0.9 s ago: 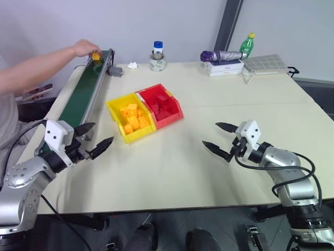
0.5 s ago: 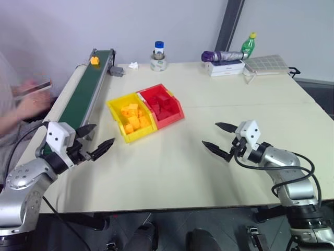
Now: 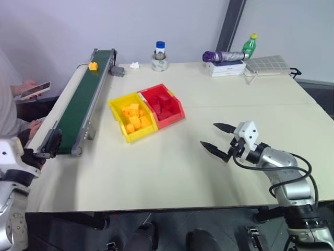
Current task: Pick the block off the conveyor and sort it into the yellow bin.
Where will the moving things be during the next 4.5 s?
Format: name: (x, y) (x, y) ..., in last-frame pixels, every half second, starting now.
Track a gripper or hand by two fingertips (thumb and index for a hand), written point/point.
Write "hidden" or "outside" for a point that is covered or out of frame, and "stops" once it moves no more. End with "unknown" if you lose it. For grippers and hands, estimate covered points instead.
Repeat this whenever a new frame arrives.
yellow toy block: (93, 66) (89, 73) (85, 80) (81, 88) (76, 97) (71, 107) (66, 118) (86, 118) (106, 118) (121, 118)
left gripper: (53, 129)/(61, 130) (52, 133)/(60, 133) (54, 131)/(62, 130) (56, 123)/(66, 123) (53, 113)/(71, 112) (55, 112)/(74, 111) (59, 120)/(74, 117) (72, 111)/(88, 110) (84, 101)/(103, 103) (93, 106)/(112, 113)
hand on the left: (41, 121)/(42, 124) (40, 121)/(42, 124) (40, 122)/(41, 125) (38, 122)/(40, 125) outside outside (37, 124)/(39, 127) (37, 124)/(39, 127) (37, 124)/(39, 127) (35, 125)/(37, 129)
hand on the right: (37, 84)/(41, 94) (35, 85)/(40, 95) (34, 84)/(39, 94) (37, 82)/(39, 94) (35, 84)/(39, 94) (35, 84)/(38, 95) (34, 85)/(37, 96) (34, 85)/(36, 96) (33, 85)/(35, 97) (30, 87)/(33, 98)

